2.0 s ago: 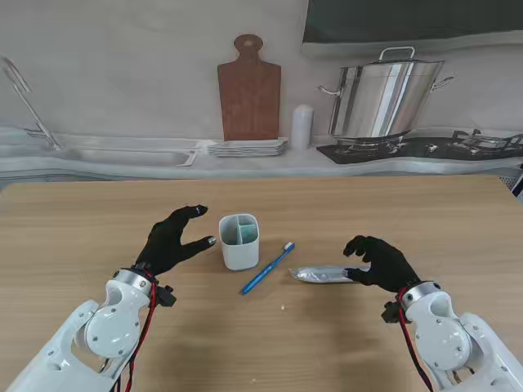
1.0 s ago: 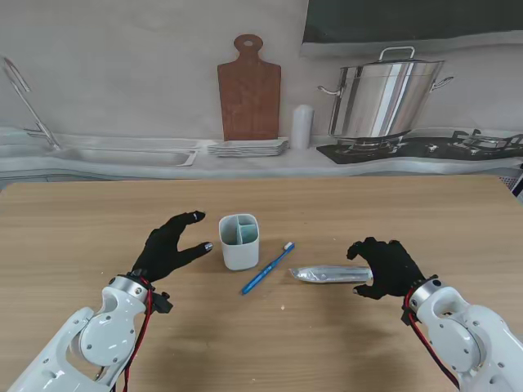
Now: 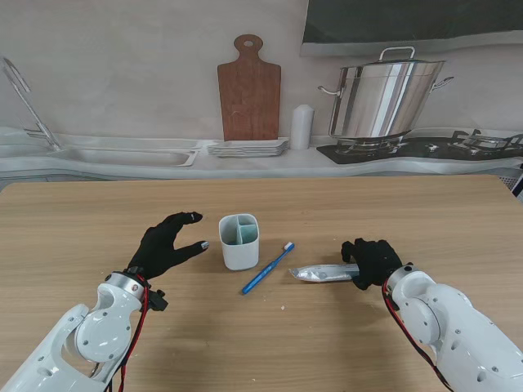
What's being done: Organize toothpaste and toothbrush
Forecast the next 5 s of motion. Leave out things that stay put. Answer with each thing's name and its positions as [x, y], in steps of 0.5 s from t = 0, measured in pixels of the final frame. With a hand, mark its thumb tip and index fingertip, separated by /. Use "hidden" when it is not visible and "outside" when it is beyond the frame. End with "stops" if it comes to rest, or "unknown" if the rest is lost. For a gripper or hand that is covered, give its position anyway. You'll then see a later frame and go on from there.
silver toothpaste tube: [333, 273] [328, 274] [328, 288] [323, 278] [310, 250] [279, 238] [250, 232] [237, 227] [239, 225] [240, 222] [242, 218]
left robot hand: [207, 244]/[201, 216] [207, 247]/[202, 220] [205, 247]/[200, 220] [202, 247]/[197, 219] [200, 246]/[195, 215] [215, 242]/[212, 209] [233, 237]/[231, 203] [244, 222]/[243, 206] [252, 220]/[244, 204] [257, 216]/[244, 201] [257, 212]/[245, 194]
right robot hand: [355, 280]/[346, 260] [351, 283]/[337, 263] [357, 290]/[340, 271] [353, 284]/[337, 263] [337, 267]/[327, 242] [308, 257]/[297, 230] [280, 251]/[269, 223] [263, 254]/[253, 220] [252, 260]/[252, 223] [246, 261]/[251, 222] [250, 256]/[256, 216]

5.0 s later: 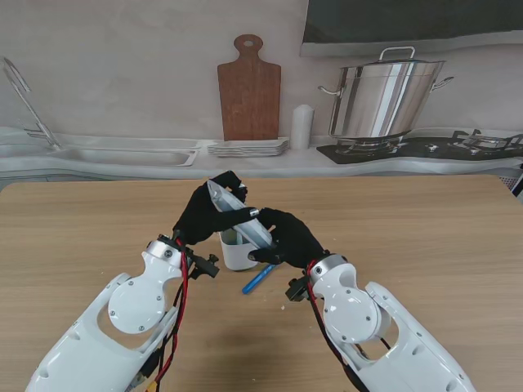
silver toothpaste tube: [242, 218] [230, 207] [216, 199] [215, 201] [220, 209] [222, 215] [225, 218] [226, 218] stops
left robot hand: [257, 212]/[245, 194] [244, 199]/[232, 180] [231, 191]/[219, 172] [230, 193]/[218, 174] [234, 199]/[223, 181] [236, 207]/[226, 191] [239, 214]/[230, 198] [241, 213]/[233, 198] [242, 210]/[233, 196] [242, 211]/[229, 190] [240, 210]/[225, 188]
right robot hand: [250, 256]/[256, 216] [264, 244]/[265, 207] [267, 246]/[267, 208] [270, 249]/[269, 213] [272, 251]/[271, 217] [272, 252]/[272, 220] [274, 253]/[273, 220] [274, 254]/[274, 221] stops

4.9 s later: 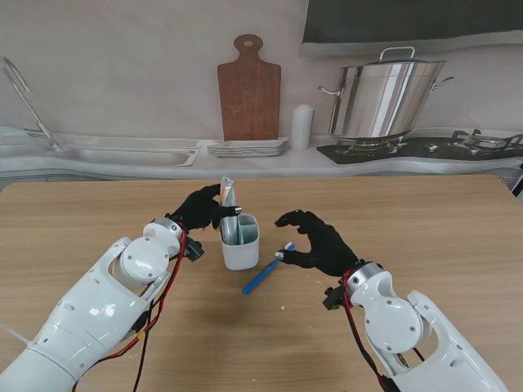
blue toothbrush: [267, 269] [267, 269] [267, 269] [267, 269] [267, 269] [267, 269] [267, 269] [268, 270] [270, 273] [281, 280] [283, 283]
left robot hand: [240, 210]/[226, 188] [238, 210]/[220, 189] [229, 208]/[216, 195] [218, 209]/[211, 194] [240, 246]/[238, 227] [253, 278]/[255, 255] [258, 299]/[261, 272] [261, 306]/[264, 285] [261, 311]/[260, 296] [268, 315]/[273, 300] [245, 296]/[251, 275]
right robot hand: [277, 255]/[276, 224] [277, 256]/[276, 224] [277, 256]/[277, 224] [279, 256]/[278, 225] [281, 259]/[280, 227] [283, 262]/[283, 230] [286, 265]/[286, 233] [289, 268]/[288, 237] [288, 269]/[287, 239] [287, 268]/[287, 246] [277, 285]/[277, 269]

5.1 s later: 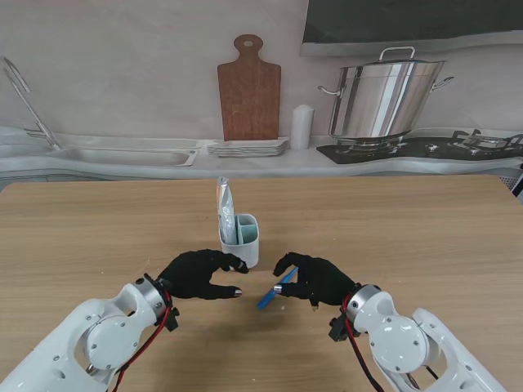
blue toothbrush: [283, 283] [283, 283] [283, 284] [283, 285] [283, 286] [279, 288] [278, 288] [287, 283] [292, 280] stops
left robot hand: [240, 292]/[247, 270] [218, 288]/[222, 266] [211, 285]/[214, 263] [210, 284]/[213, 263] [211, 285]/[215, 265] [207, 283]/[210, 263] [203, 283]/[205, 264] [202, 284]/[205, 265] [202, 285]/[205, 266] stops
right robot hand: [275, 288]/[275, 273] [265, 303]/[269, 287] [263, 301]/[269, 289] [270, 296]/[277, 284] [285, 292]/[293, 273] [283, 292]/[291, 265] [274, 292]/[279, 261] [286, 287]/[279, 260] [293, 284]/[279, 260] [292, 282]/[279, 259] [296, 283]/[282, 263]

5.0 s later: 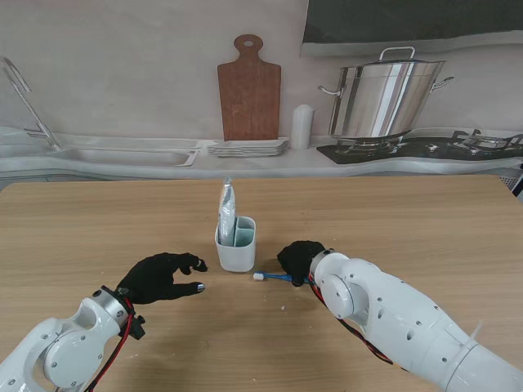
blue toothbrush: [291, 278] [293, 278] [296, 278] [298, 276] [298, 266] [299, 256] [277, 221] [253, 197] [238, 199] [237, 208] [238, 216]
left robot hand: [203, 287]/[206, 269] [204, 288]/[206, 270] [204, 289]/[206, 271] [204, 289]/[206, 272] [203, 288]/[205, 271] [202, 287]/[204, 270] [200, 280]/[202, 260] [202, 269]/[205, 231] [205, 261]/[204, 204] [206, 259]/[205, 200] [207, 259]/[207, 200]
right robot hand: [296, 283]/[282, 263] [299, 283]/[284, 264] [302, 283]/[286, 265] [304, 282]/[289, 264] [303, 272]/[293, 256] [302, 264]/[297, 248] [278, 229]/[277, 212] [254, 208]/[253, 191] [239, 209]/[241, 193] [238, 217]/[239, 201] [239, 225]/[240, 208]

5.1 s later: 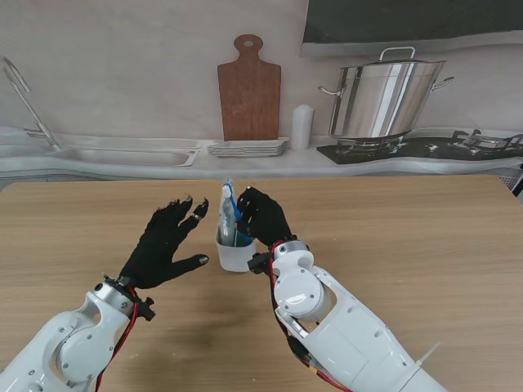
blue toothbrush: [238, 217] [240, 223] [242, 228] [246, 228] [249, 231] [252, 235] stops
left robot hand: [208, 259]/[207, 200] [208, 260]/[208, 201] [209, 261]/[209, 202] [211, 261]/[210, 203] [211, 260]/[210, 202] [212, 260]/[212, 202] [212, 260]/[211, 202] [212, 261]/[209, 201] [212, 261]/[206, 200] [212, 268]/[200, 206] [212, 279]/[197, 219]
right robot hand: [239, 226]/[240, 209] [241, 232]/[242, 215] [243, 237]/[244, 220] [244, 239]/[244, 221] [244, 240]/[244, 222] [244, 242]/[245, 224] [244, 241]/[247, 220] [258, 237]/[263, 197] [273, 232]/[280, 174] [284, 252]/[287, 207] [287, 272]/[288, 235]

